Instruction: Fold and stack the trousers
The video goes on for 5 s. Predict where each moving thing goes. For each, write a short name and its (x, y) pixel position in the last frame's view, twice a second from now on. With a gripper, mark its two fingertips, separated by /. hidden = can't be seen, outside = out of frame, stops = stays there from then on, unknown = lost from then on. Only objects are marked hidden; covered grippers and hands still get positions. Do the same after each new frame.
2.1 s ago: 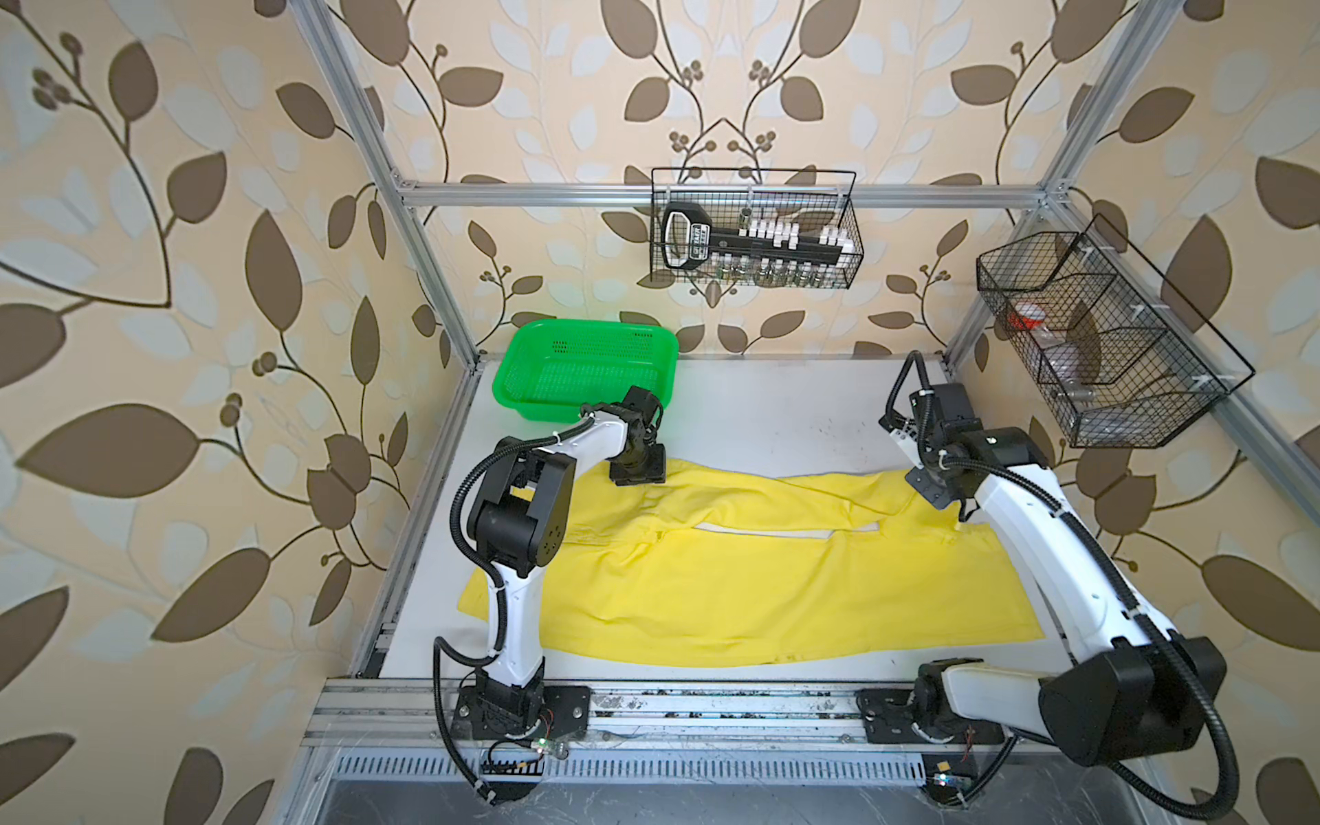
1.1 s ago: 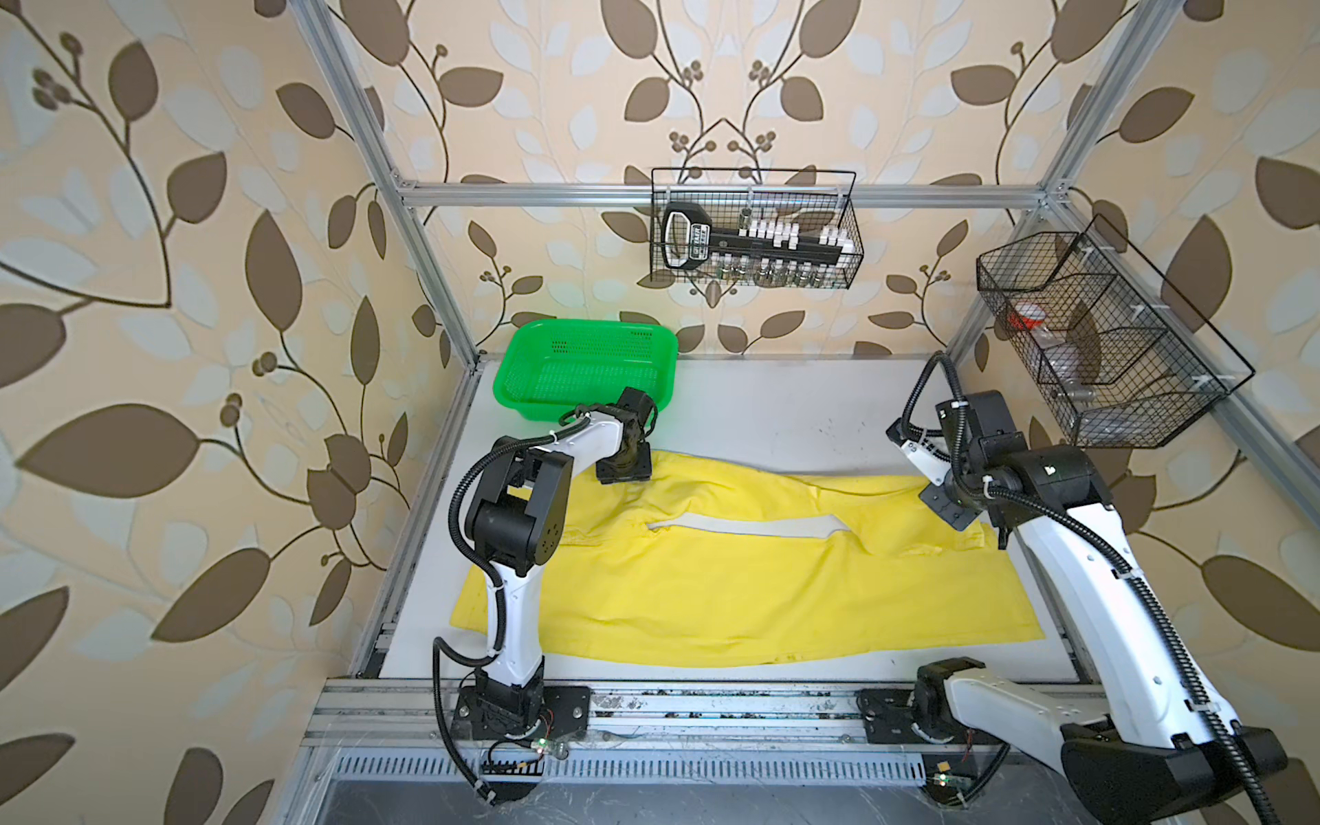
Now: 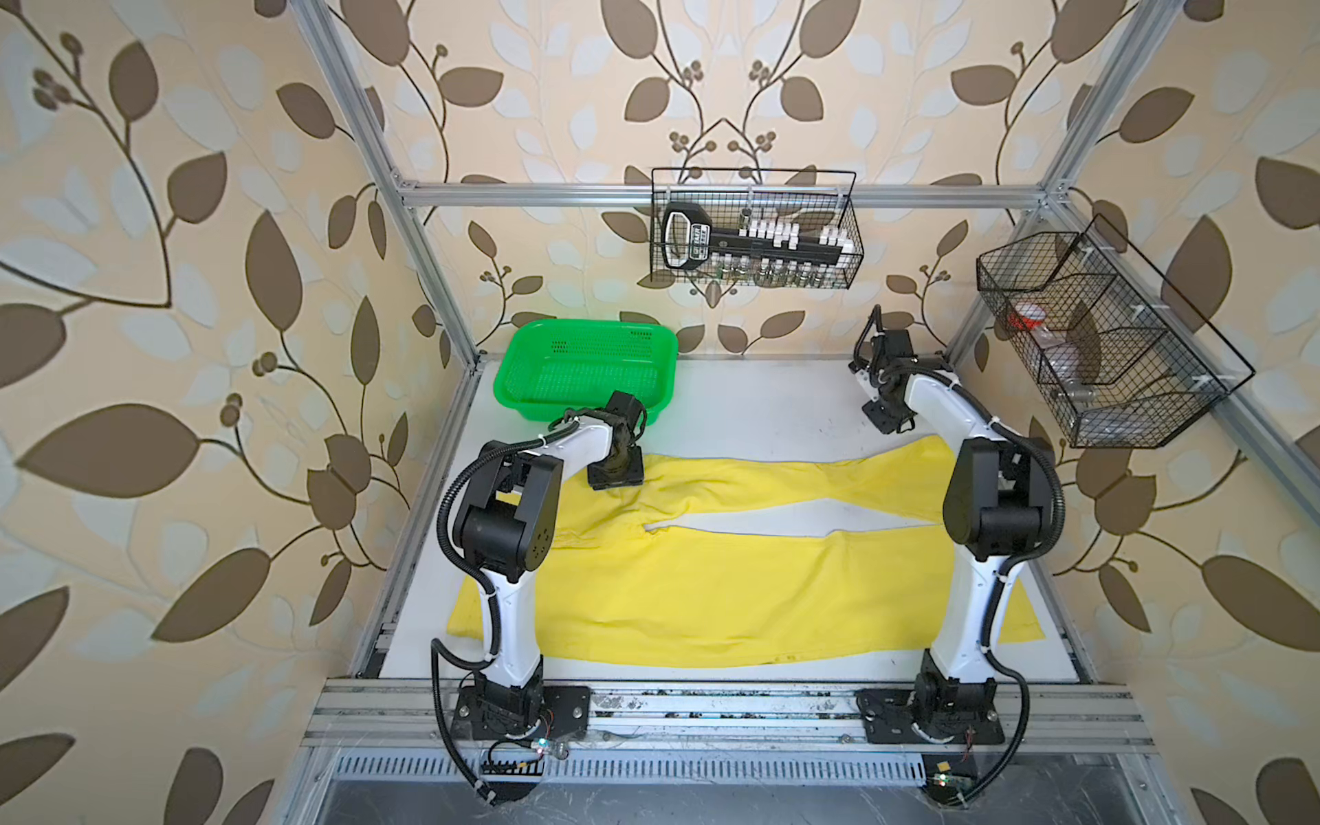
robot's left gripper: (609, 483)/(632, 480) (615, 479)/(643, 475) (626, 479)/(657, 472) (632, 486)/(662, 480) (627, 487)/(654, 483) (620, 479)/(647, 475) (618, 478)/(648, 473) (608, 475)/(640, 471) (594, 493)/(627, 488) (580, 494)/(613, 489) (577, 496)/(610, 490)
robot's right gripper: (887, 422)/(904, 410) (913, 499)/(944, 503) (894, 505)/(925, 510) (905, 505)/(906, 505) (942, 482)/(943, 482) (967, 515)/(971, 515) (938, 507)/(969, 509) (888, 472)/(915, 475) (867, 463)/(892, 466) (874, 432)/(901, 433) (888, 441)/(914, 443)

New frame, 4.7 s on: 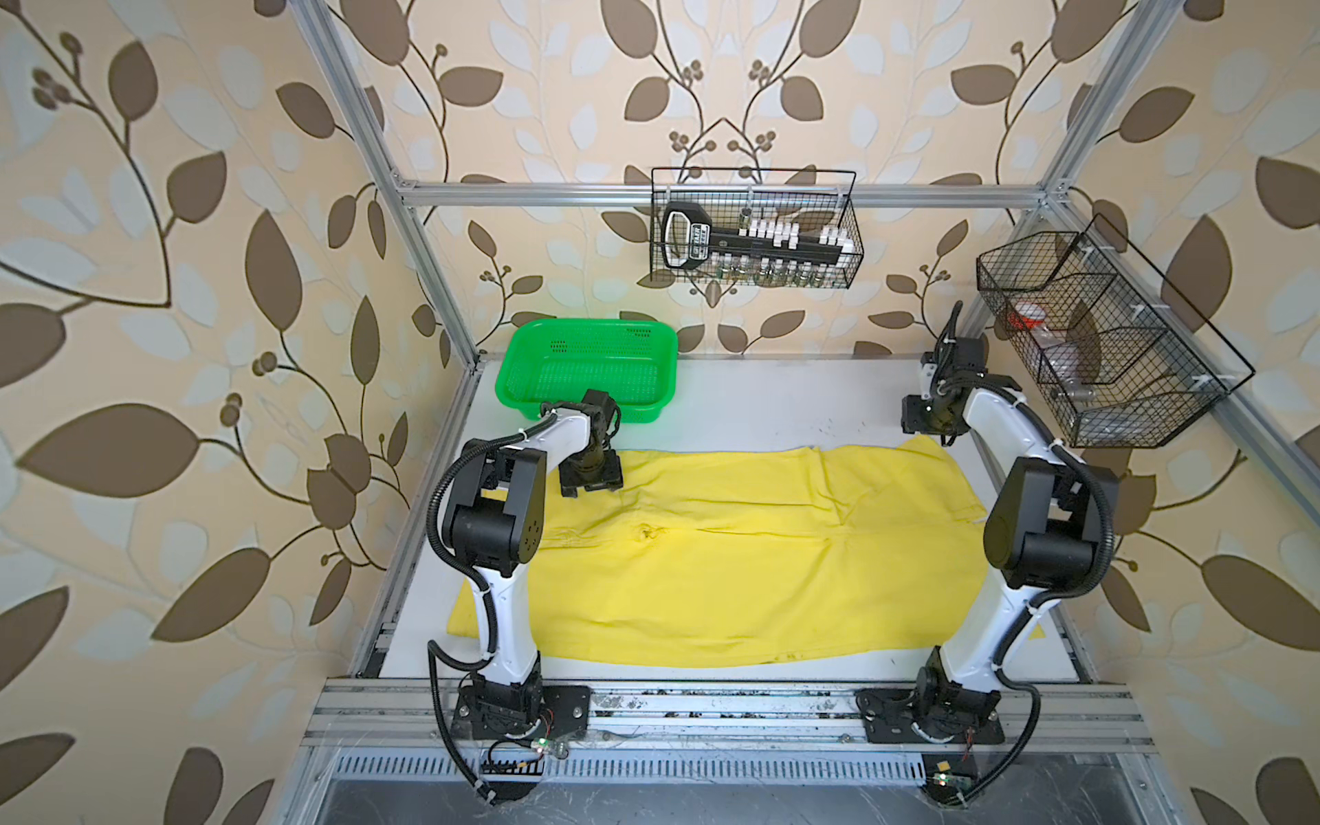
robot's left gripper: (579, 494)/(612, 489) (575, 498)/(609, 492) (568, 500)/(605, 493) (536, 504)/(577, 493) (504, 536)/(542, 509) (504, 502)/(533, 470) (518, 486)/(530, 455) (526, 474)/(526, 473) (525, 473)/(526, 472) (528, 473)/(528, 473) (520, 454)/(521, 454)
robot's right gripper: (902, 423)/(930, 424) (887, 448)/(913, 451) (900, 434)/(921, 439) (912, 426)/(934, 433) (871, 405)/(895, 412) (857, 440)/(886, 447) (865, 433)/(897, 446) (873, 413)/(903, 428) (890, 420)/(916, 436) (902, 437)/(905, 439) (918, 420)/(919, 421)

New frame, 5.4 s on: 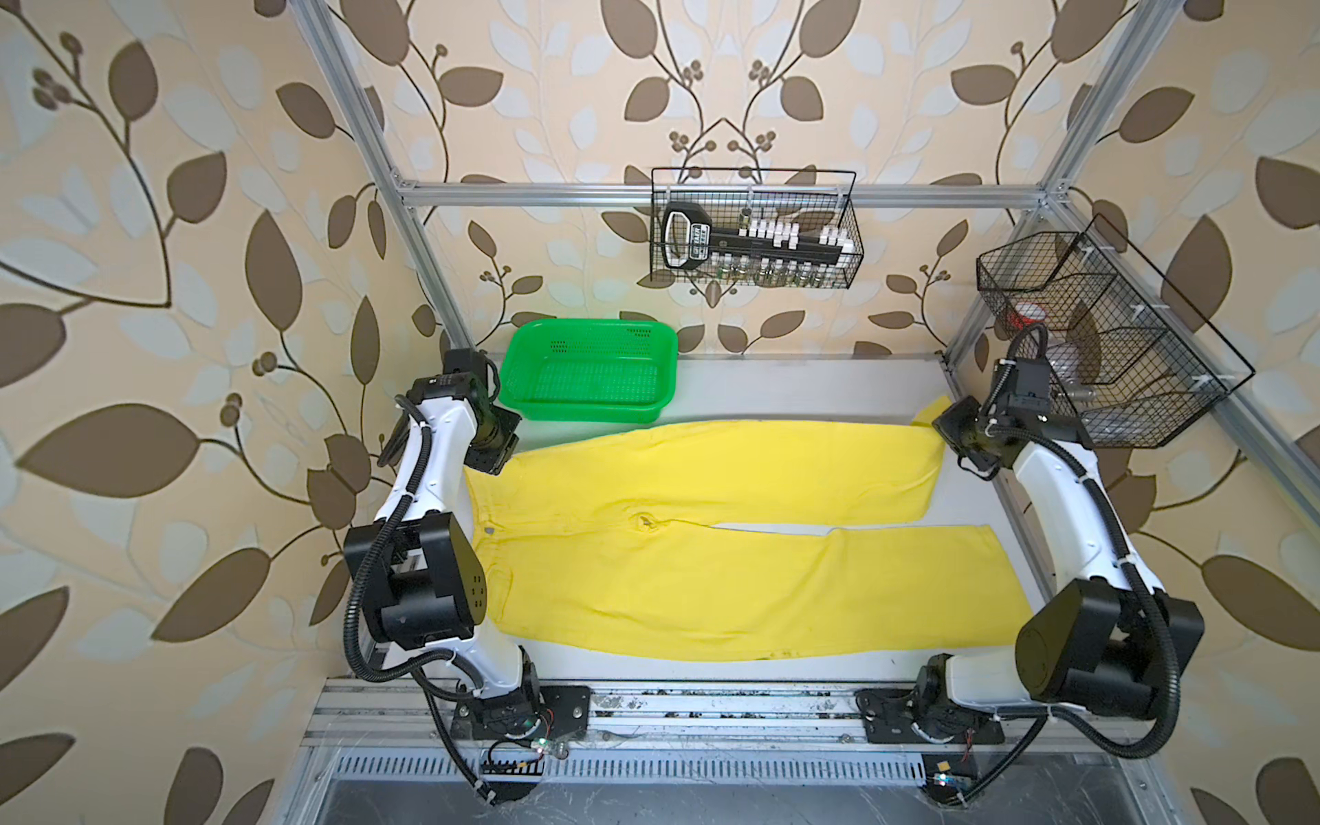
yellow trousers: (736, 540) (743, 566) (747, 586) (747, 593) (747, 597) (747, 598) (746, 598) (745, 598) (732, 540) (730, 527) (730, 524)
robot's left gripper: (506, 455)/(506, 455) (496, 499)/(496, 498) (490, 532)/(491, 531) (480, 572)/(481, 571) (486, 619)/(486, 616) (481, 633)/(491, 598) (527, 587)/(542, 556) (538, 589)/(553, 567) (535, 538)/(551, 520) (523, 500)/(547, 476) (563, 530)/(591, 504)
robot's right gripper: (946, 432)/(947, 432) (973, 497)/(973, 498) (1003, 549)/(1004, 550) (1004, 586)/(1005, 587) (1008, 601)/(1009, 602) (1006, 584)/(1022, 611) (901, 557)/(921, 581) (875, 571)/(896, 597) (853, 511)/(873, 535) (845, 494)/(880, 517) (912, 512)/(958, 518)

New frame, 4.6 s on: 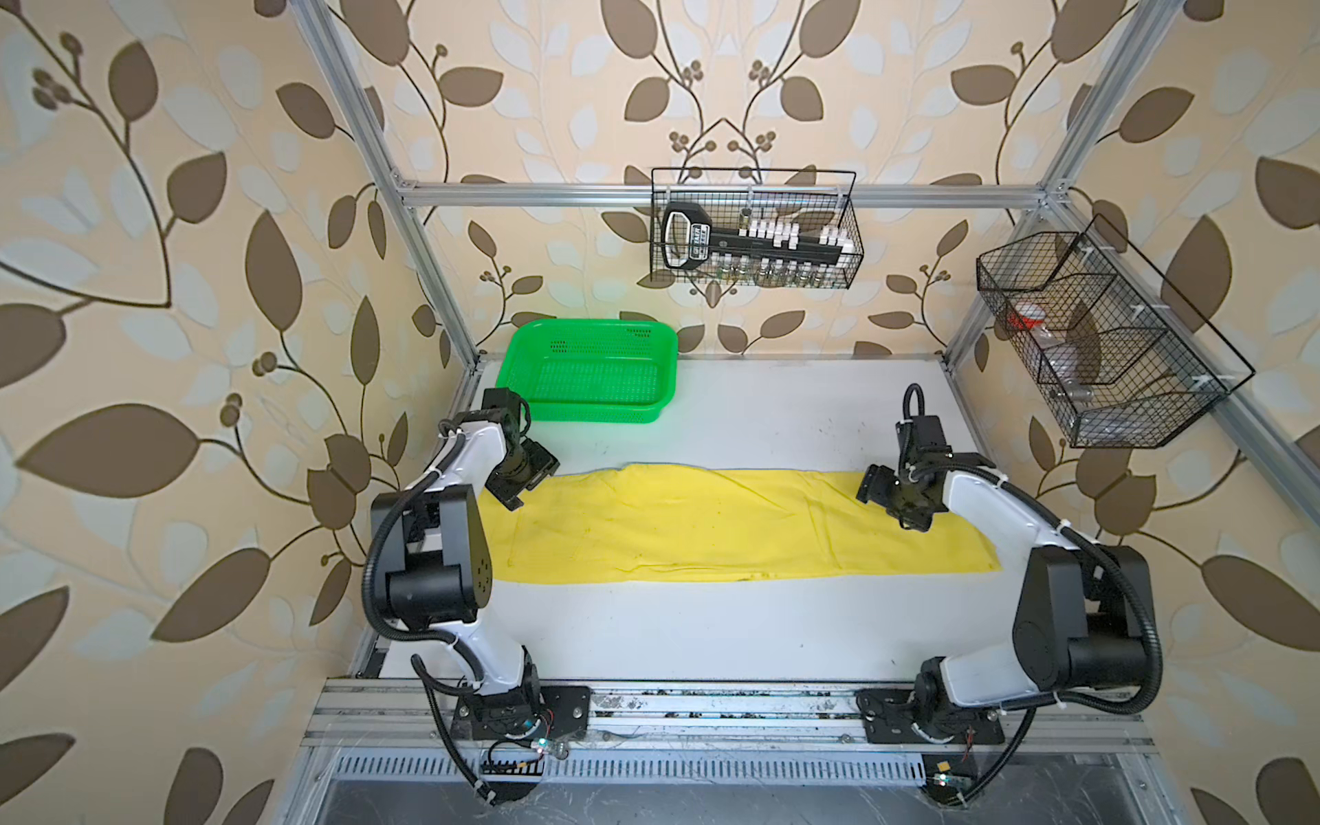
yellow trousers: (730, 524) (729, 524) (723, 524) (718, 526) (716, 526) (714, 526) (697, 524) (678, 525) (659, 527) (639, 528) (636, 528)
robot's left gripper: (523, 501)/(550, 475) (564, 539)/(591, 515) (530, 551)/(555, 530) (525, 547)/(552, 525) (527, 547)/(555, 525) (527, 547)/(556, 525) (530, 535)/(560, 510) (526, 519)/(563, 489) (526, 518)/(564, 488) (526, 535)/(565, 505) (527, 541)/(565, 511)
robot's right gripper: (860, 496)/(899, 516) (919, 512)/(964, 517) (935, 512)/(976, 518) (930, 513)/(968, 520) (933, 512)/(954, 518) (926, 507)/(927, 507) (893, 470)/(894, 470) (772, 452)/(773, 452) (705, 474)/(706, 474) (682, 482)/(687, 484) (642, 499)/(653, 502)

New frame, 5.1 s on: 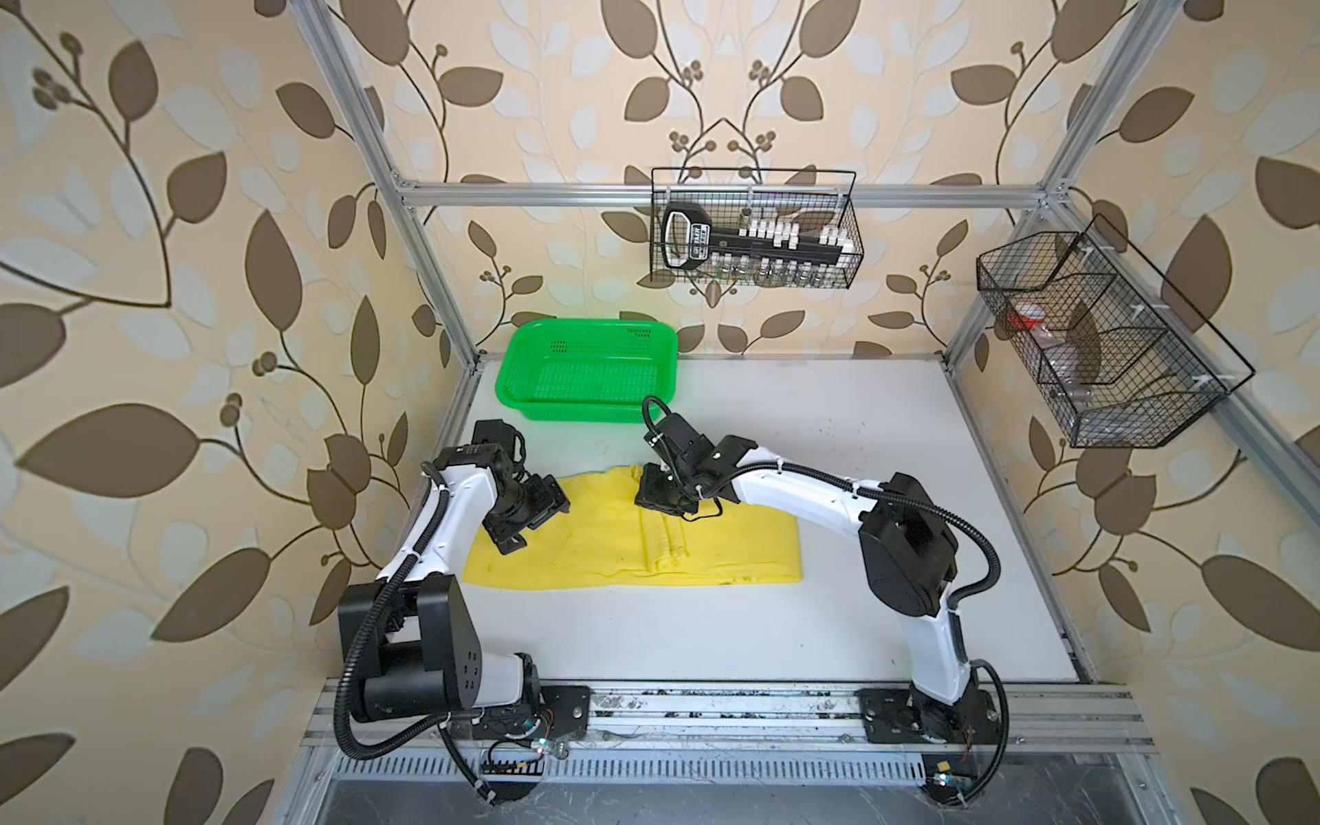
yellow trousers: (635, 528) (635, 528) (635, 528) (635, 528) (635, 528) (635, 528) (637, 528) (744, 516) (751, 516) (728, 521) (710, 526)
robot's left gripper: (527, 541)/(565, 511) (533, 540)/(571, 509) (535, 545)/(572, 514) (535, 548)/(572, 517) (543, 538)/(582, 505) (562, 521)/(597, 488) (563, 522)/(598, 488) (562, 518)/(597, 484) (604, 533)/(632, 508) (604, 541)/(628, 521) (603, 547)/(623, 531)
robot's right gripper: (637, 500)/(651, 503) (666, 490)/(693, 494) (636, 517)/(662, 518) (594, 529)/(619, 529) (707, 481)/(737, 484) (776, 523)/(802, 529) (784, 527)/(785, 527) (890, 489)/(891, 490) (876, 468)/(877, 468) (744, 489)/(745, 489) (673, 517)/(674, 517)

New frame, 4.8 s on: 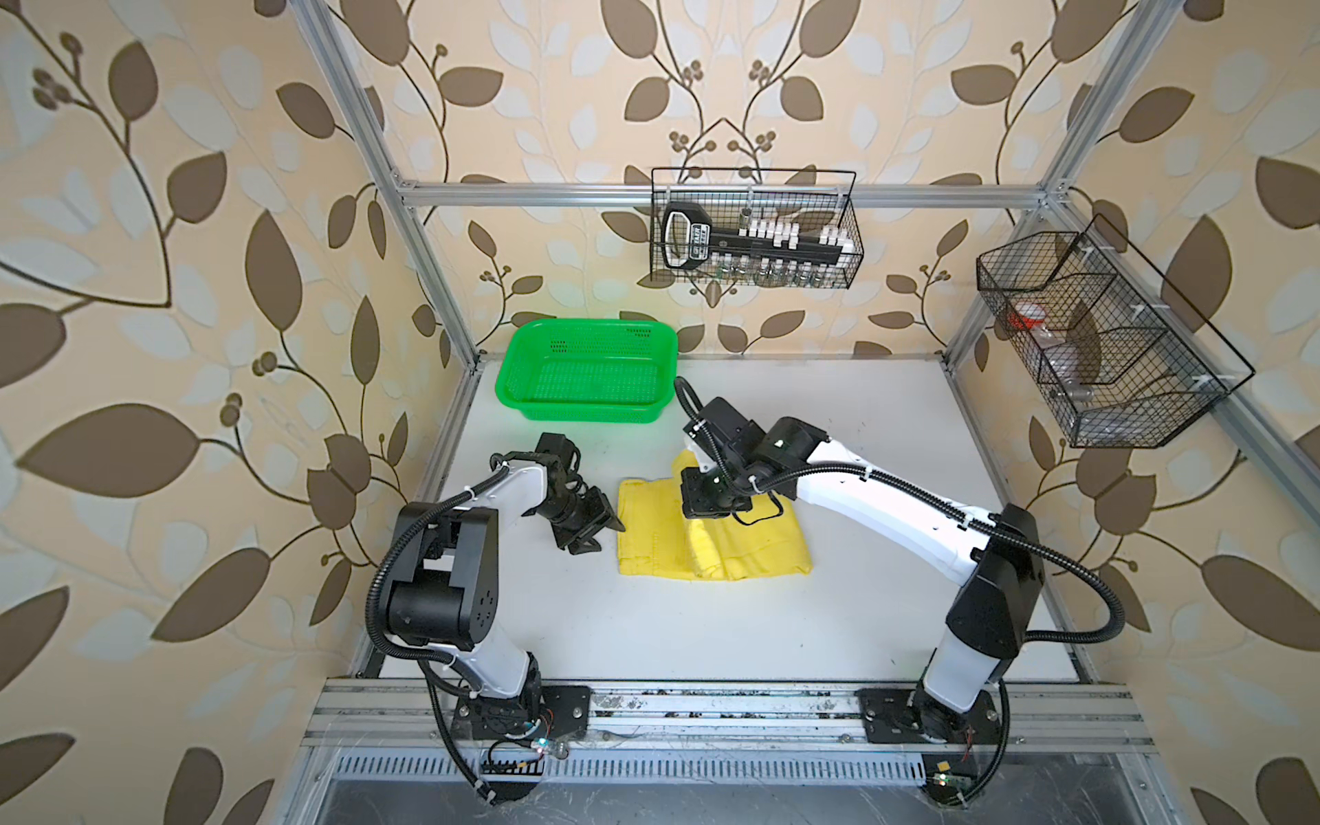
yellow trousers: (712, 524) (706, 529) (702, 520) (699, 517) (696, 516) (693, 514) (693, 514) (704, 505) (714, 500) (717, 490) (759, 455)
robot's left gripper: (602, 546)/(624, 529) (598, 551)/(619, 535) (596, 541)/(616, 527) (619, 521)/(635, 510) (594, 521)/(613, 510) (595, 519)/(620, 506) (616, 502)/(638, 492) (616, 494)/(643, 484) (597, 489)/(638, 474) (581, 513)/(628, 497) (577, 520)/(625, 505)
robot's right gripper: (686, 509)/(687, 509) (661, 523)/(662, 523) (683, 472)/(684, 472) (692, 464)/(693, 464) (645, 477)/(658, 479) (688, 439)/(715, 447) (730, 507)/(758, 506) (751, 504)/(779, 502) (743, 487)/(781, 479) (675, 510)/(717, 503) (724, 460)/(764, 462)

